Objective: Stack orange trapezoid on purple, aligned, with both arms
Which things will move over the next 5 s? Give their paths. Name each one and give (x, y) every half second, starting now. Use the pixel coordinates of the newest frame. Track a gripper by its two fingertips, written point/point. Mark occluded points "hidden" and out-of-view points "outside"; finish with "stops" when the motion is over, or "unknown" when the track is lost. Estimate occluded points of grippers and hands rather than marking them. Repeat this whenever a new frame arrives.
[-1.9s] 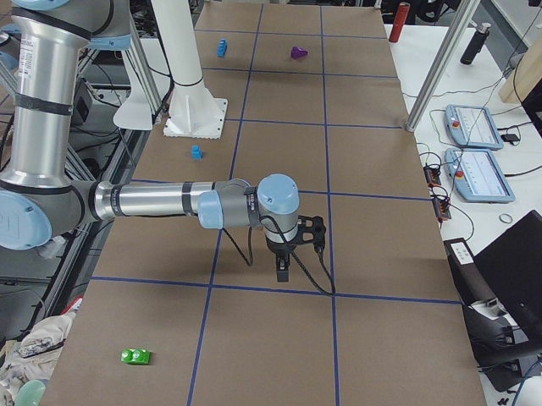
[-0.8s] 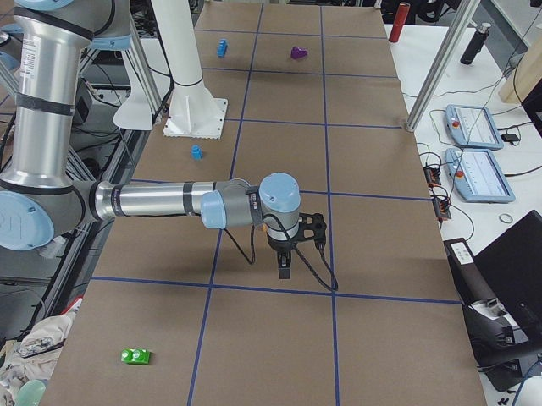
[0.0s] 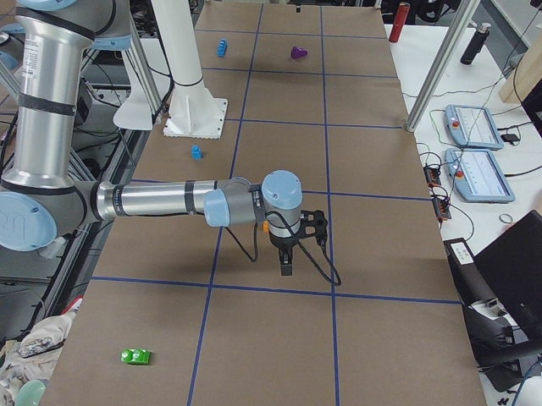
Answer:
purple trapezoid block: (298, 52) (298, 52) (298, 52) (298, 53) (299, 53) (302, 53) (300, 71) (296, 95) (292, 119) stops
robot's left gripper: (298, 10)/(297, 16) (292, 26)/(295, 33) (293, 40)/(296, 48) (296, 46)/(299, 54) (294, 52)/(297, 59) (296, 55)/(297, 58) (298, 69)/(297, 72) (289, 95)/(288, 98) (288, 117)/(287, 121) (288, 121)/(287, 125) (288, 119)/(286, 126)

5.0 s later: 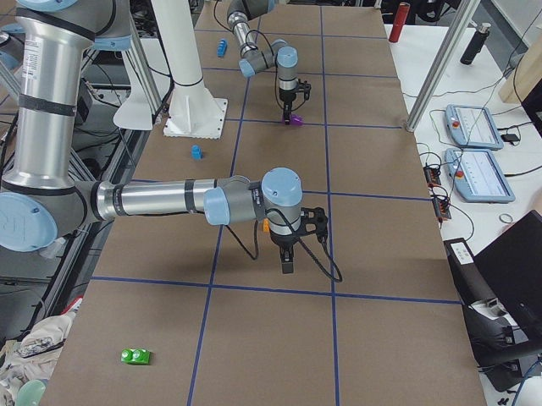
orange trapezoid block: (272, 225) (272, 225) (272, 225) (272, 225) (272, 225) (272, 225) (272, 226) (275, 219) (281, 202) (287, 184) (293, 166)
robot's left gripper: (288, 119)/(286, 126) (292, 105)/(289, 117) (295, 61)/(289, 71) (307, 23)/(299, 30) (308, 12)/(301, 19) stops
robot's right gripper: (286, 240)/(288, 269) (286, 239)/(289, 267) (287, 216)/(287, 242) (283, 201)/(282, 224) (277, 207)/(277, 229) (273, 212)/(272, 232) (270, 217)/(269, 234) (268, 218)/(268, 231) (272, 211)/(272, 219) (282, 183)/(283, 190) (290, 160)/(291, 167)

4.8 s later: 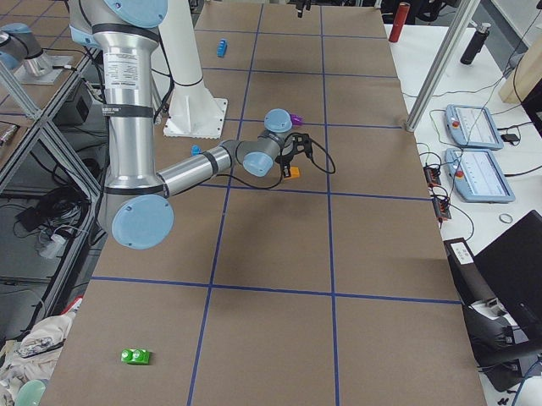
orange trapezoid block: (291, 173) (295, 154) (297, 135) (293, 115) (291, 109) (290, 110) stops
robot's right gripper: (286, 168)/(287, 176) (292, 140)/(293, 146) (288, 117)/(288, 123) (288, 106)/(287, 111) (287, 108)/(286, 112) (286, 107)/(286, 111) (286, 107)/(285, 112) (286, 109)/(285, 113) stops

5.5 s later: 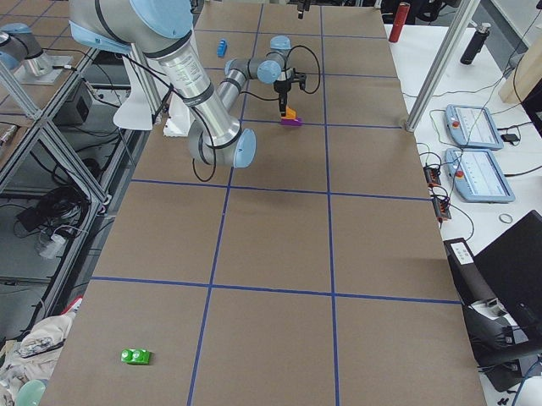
robot's left gripper: (306, 15)/(300, 22) (306, 15)/(300, 21) (302, 15)/(297, 22) (300, 10)/(296, 18) outside/(295, 3) outside outside outside stops
robot's right gripper: (284, 110)/(284, 117) (287, 104)/(286, 116) (303, 104)/(302, 117) (316, 132)/(319, 147) (324, 185)/(333, 205) (318, 227)/(330, 251) (297, 251)/(304, 280) (288, 257)/(292, 288) (292, 248)/(295, 279) stops

